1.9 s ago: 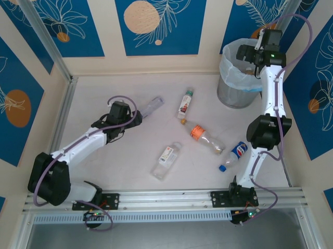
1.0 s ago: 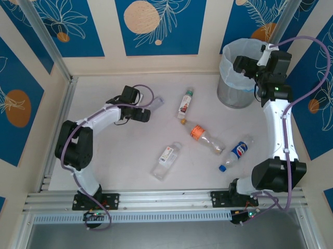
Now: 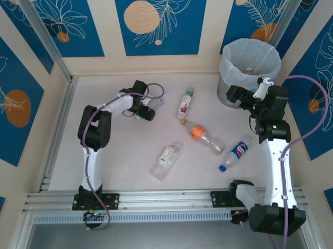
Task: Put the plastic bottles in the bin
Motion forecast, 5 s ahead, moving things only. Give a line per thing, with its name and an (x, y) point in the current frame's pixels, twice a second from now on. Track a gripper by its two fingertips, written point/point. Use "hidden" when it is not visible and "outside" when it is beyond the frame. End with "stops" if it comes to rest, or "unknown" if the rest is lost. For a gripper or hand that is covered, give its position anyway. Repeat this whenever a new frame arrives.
small clear unlabelled bottle: (151, 107) (151, 107) (152, 108) (152, 109) (161, 107) (173, 105) (179, 105) (181, 107) (183, 109) stops
robot's left gripper: (138, 111)/(150, 117) (140, 113)/(149, 117) (141, 115)/(149, 118) (143, 118)/(150, 121) (149, 118)/(157, 121) (165, 116)/(172, 119) (171, 117)/(177, 120) (175, 120)/(181, 123) (176, 120)/(182, 124) (175, 120)/(183, 125) (172, 120)/(183, 127)
robot's right gripper: (232, 88)/(249, 94) (231, 90)/(248, 96) (225, 91)/(241, 98) (195, 101)/(210, 101) (190, 104)/(203, 111) (183, 103)/(195, 109) (182, 102)/(192, 106) (180, 98)/(188, 102) (182, 97)/(187, 99) stops

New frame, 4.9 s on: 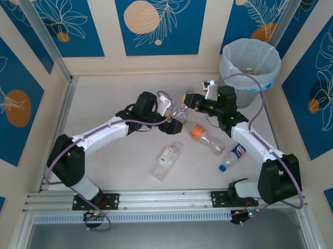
small clear unlabelled bottle: (183, 109) (185, 109) (195, 97) (218, 73) (244, 57) (252, 57) (248, 58) hidden hidden hidden hidden
robot's left gripper: (172, 119)/(183, 127) (167, 117)/(179, 125) (146, 113)/(163, 117) (141, 113)/(158, 115) (140, 115)/(157, 116) (138, 116)/(156, 117) (139, 117)/(156, 118) (139, 118)/(157, 119) (140, 121)/(157, 122) (142, 121)/(160, 123) (144, 132)/(161, 135)
robot's right gripper: (183, 97)/(187, 99) (185, 97)/(190, 99) (198, 83)/(203, 84) (227, 57)/(232, 60) (263, 45)/(267, 51) (254, 44)/(263, 47) (242, 40)/(252, 40) (245, 43)/(259, 43) (232, 48)/(248, 49) (240, 43)/(256, 48) (237, 55)/(253, 63)

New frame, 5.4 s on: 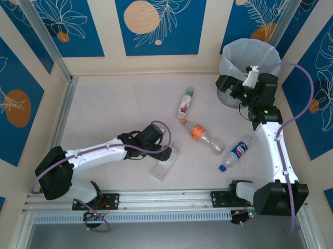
square clear bottle with white label: (166, 161) (166, 161) (166, 161) (169, 158) (175, 145) (179, 129) (182, 120) (183, 116) (184, 114) (185, 112) (197, 102)
robot's left gripper: (150, 145)/(167, 152) (154, 161)/(171, 171) (154, 167)/(166, 175) (158, 165)/(168, 172) (162, 154)/(172, 161) (168, 135)/(178, 142) (171, 128)/(181, 135) (171, 126)/(181, 132) (173, 124)/(182, 131) (169, 120)/(184, 129) (155, 117)/(171, 122)
robot's right gripper: (219, 78)/(233, 83) (210, 89)/(224, 95) (210, 90)/(224, 95) (209, 91)/(223, 97) (207, 99)/(220, 105) (196, 104)/(207, 112) (185, 105)/(195, 112) (180, 106)/(189, 111) (181, 108)/(186, 110) (182, 106)/(187, 108) (188, 101)/(194, 104)

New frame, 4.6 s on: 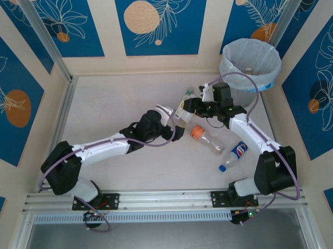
square clear bottle with white label: (185, 112) (200, 99) (215, 87) (239, 69) (265, 58) (260, 60) (254, 62) (249, 64) (244, 65) (240, 65) (238, 65)
robot's left gripper: (167, 118)/(182, 127) (151, 116)/(167, 120) (130, 123)/(148, 120) (126, 128)/(144, 124) (127, 129)/(144, 124) (129, 130)/(146, 125) (131, 131)/(148, 127) (132, 131)/(149, 127) (134, 130)/(151, 127) (131, 123)/(148, 120) (126, 121)/(143, 118)
robot's right gripper: (183, 106)/(188, 108) (191, 99)/(196, 101) (216, 77)/(222, 81) (243, 61)/(249, 65) (269, 49)/(276, 54) (261, 50)/(271, 51) (246, 56)/(256, 52) (244, 54)/(265, 51) (238, 58)/(260, 59) (226, 77)/(247, 78) (199, 114)/(215, 113)

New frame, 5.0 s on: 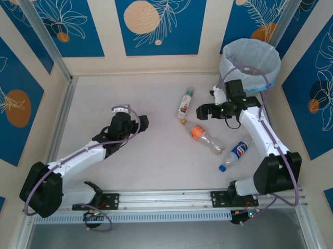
bottle with orange label and cap: (204, 137) (203, 139) (203, 140) (201, 140) (199, 138) (197, 130) (201, 110) (216, 77) (243, 50) (251, 51) (255, 55)
robot's left gripper: (127, 121)/(144, 118) (116, 122)/(133, 117) (112, 126)/(129, 119) (111, 126)/(128, 120) (110, 127)/(127, 121) (106, 130)/(122, 122) (106, 129)/(123, 122) (123, 122)/(138, 119) (127, 121)/(141, 119) (129, 123)/(143, 120) (129, 125)/(144, 122)
robot's right gripper: (199, 114)/(215, 112) (192, 137)/(205, 129) (193, 144)/(204, 134) (191, 144)/(199, 136) (189, 142)/(195, 135) (186, 135)/(192, 128) (191, 108)/(199, 102) (207, 74)/(218, 71) (241, 37)/(255, 37) (247, 39)/(262, 38) (252, 48)/(266, 48)

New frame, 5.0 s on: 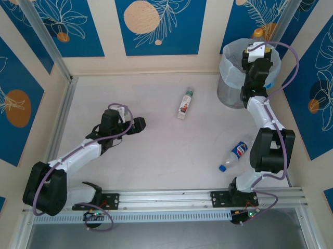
bottle with orange label and cap: (255, 56) (255, 61) (250, 62) stops
robot's left gripper: (129, 125)/(144, 122) (130, 124)/(145, 121) (131, 125)/(145, 122) (132, 126)/(147, 123) (136, 125)/(150, 123) stops
robot's right gripper: (252, 49)/(266, 49) (251, 55)/(269, 56) (243, 54)/(264, 59) (246, 60)/(266, 69) (242, 89)/(259, 101) (243, 127)/(258, 142) (233, 144)/(245, 159) (233, 145)/(242, 158) (234, 148)/(242, 158) (235, 147)/(240, 154) (236, 141)/(241, 148)

